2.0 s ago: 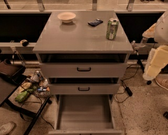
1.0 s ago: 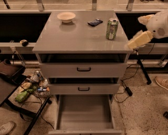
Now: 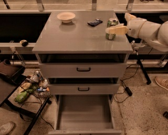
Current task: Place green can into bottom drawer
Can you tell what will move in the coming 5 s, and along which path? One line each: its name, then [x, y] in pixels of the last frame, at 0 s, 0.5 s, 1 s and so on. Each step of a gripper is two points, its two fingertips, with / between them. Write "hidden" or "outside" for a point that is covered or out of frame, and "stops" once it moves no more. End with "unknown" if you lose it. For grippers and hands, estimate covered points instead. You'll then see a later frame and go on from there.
green can: [112, 29] [112, 29] [112, 29] [112, 29] [112, 29] [111, 29] [111, 29] [113, 27] [110, 40] [110, 61] [119, 79]
robot gripper: [106, 31]/[126, 14] [102, 29]/[123, 12] [102, 28]/[124, 14] [102, 30]/[123, 17] [102, 30]/[119, 20] [104, 28]/[113, 22] [106, 27]/[112, 22] [107, 27]/[114, 19] [103, 40]/[112, 31] [103, 63]/[112, 51] [112, 82]/[120, 69]

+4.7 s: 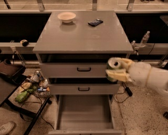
green can: [113, 70] [119, 81] [119, 84] [118, 86] [115, 89] [104, 101] [95, 111] [87, 116] [81, 118] [78, 115] [75, 115]
robot gripper: [106, 71]/[115, 59] [113, 84]/[121, 72] [114, 87]/[121, 76] [113, 89]/[119, 79] [110, 92]/[116, 82] [99, 104]/[105, 95] [90, 114]/[96, 105] [83, 118]/[88, 110] [77, 120]/[82, 111] [74, 118]/[78, 109] [72, 118]/[75, 109]

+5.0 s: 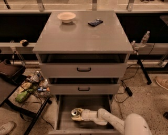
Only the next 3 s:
robot gripper: [72, 118]/[75, 109] [72, 118]/[75, 109] [72, 120]/[76, 107] [73, 124]/[78, 105] [76, 126]/[82, 103] [81, 125]/[88, 102] [86, 123]/[96, 101]

